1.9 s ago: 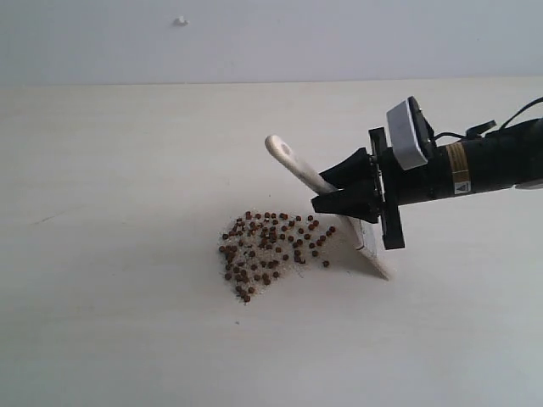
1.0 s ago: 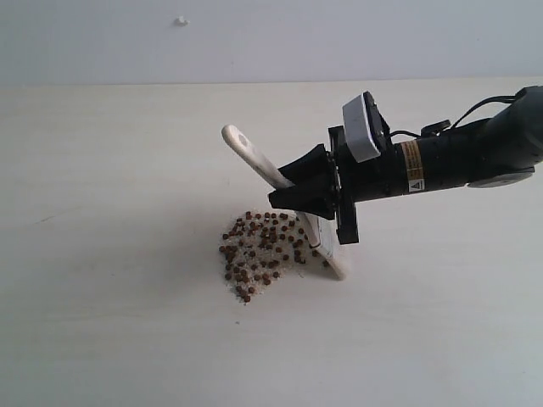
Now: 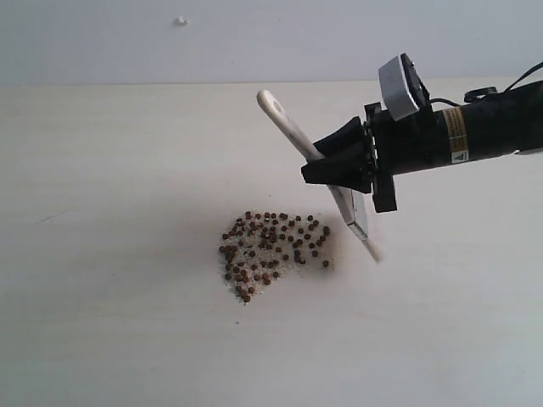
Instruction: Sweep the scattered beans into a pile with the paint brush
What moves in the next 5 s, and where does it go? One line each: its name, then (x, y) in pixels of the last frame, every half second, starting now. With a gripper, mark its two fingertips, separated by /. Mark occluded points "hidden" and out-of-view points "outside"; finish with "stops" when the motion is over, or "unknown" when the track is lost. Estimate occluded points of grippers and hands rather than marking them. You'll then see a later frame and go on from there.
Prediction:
white paint brush: (328, 176) (299, 201) (276, 212) (268, 179) (300, 154) (325, 137) (326, 138) (321, 132) (289, 168) (260, 198) (247, 205)
robot's right gripper: (299, 176)/(300, 158) (271, 199)/(274, 181) (248, 207)/(249, 189) (235, 192)/(236, 173) (281, 150)/(282, 130) (297, 137)/(299, 123) (299, 126)/(301, 114) (295, 131)/(297, 119) (255, 171)/(255, 157) (228, 200)/(227, 185) (218, 207)/(217, 191)

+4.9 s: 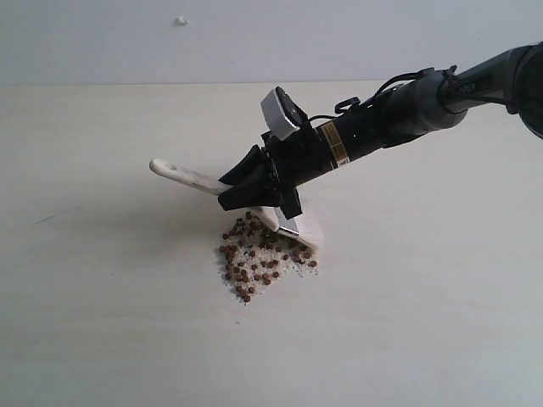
white paint brush: (248, 204) (244, 206) (238, 191) (287, 166) (314, 176) (300, 195) (269, 198) (266, 202) (273, 209) (279, 217) (260, 220)
robot's right gripper: (219, 206)/(218, 190) (215, 208)/(214, 192) (208, 190)/(208, 175) (247, 131)/(249, 116) (282, 170)/(287, 150) (281, 198)/(284, 177) (242, 197)/(246, 174) (240, 203)/(242, 181) (242, 207)/(243, 184) (260, 211)/(262, 191) (227, 217)/(230, 196)

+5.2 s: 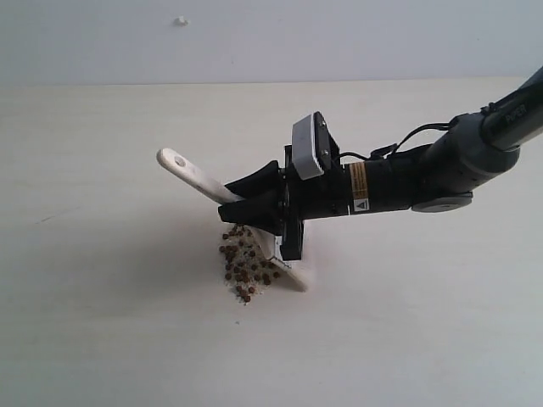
white paint brush: (246, 220) (232, 200) (318, 154) (352, 183) (365, 220) (367, 224) (365, 224) (363, 233) stops
robot's right gripper: (217, 214)/(221, 194) (206, 197)/(211, 176) (259, 115)/(274, 105) (322, 146)/(343, 149) (332, 191)/(354, 192) (335, 195)/(357, 196) (334, 196)/(356, 197) (331, 193)/(365, 195) (394, 178)/(394, 178) (458, 179)/(458, 179) (511, 211)/(511, 211)

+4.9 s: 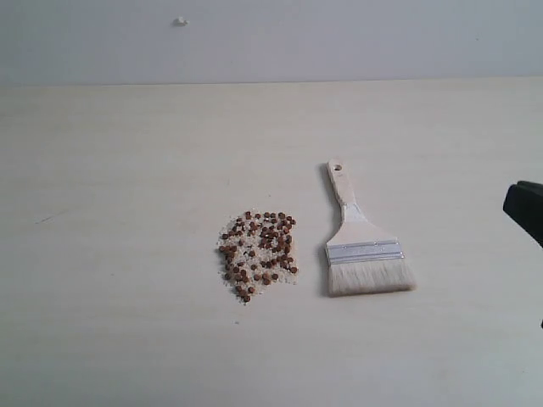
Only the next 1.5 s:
robot's right gripper: (504, 194)/(504, 194) (486, 270)/(486, 269) (479, 278)/(479, 278) (479, 278)/(479, 278)

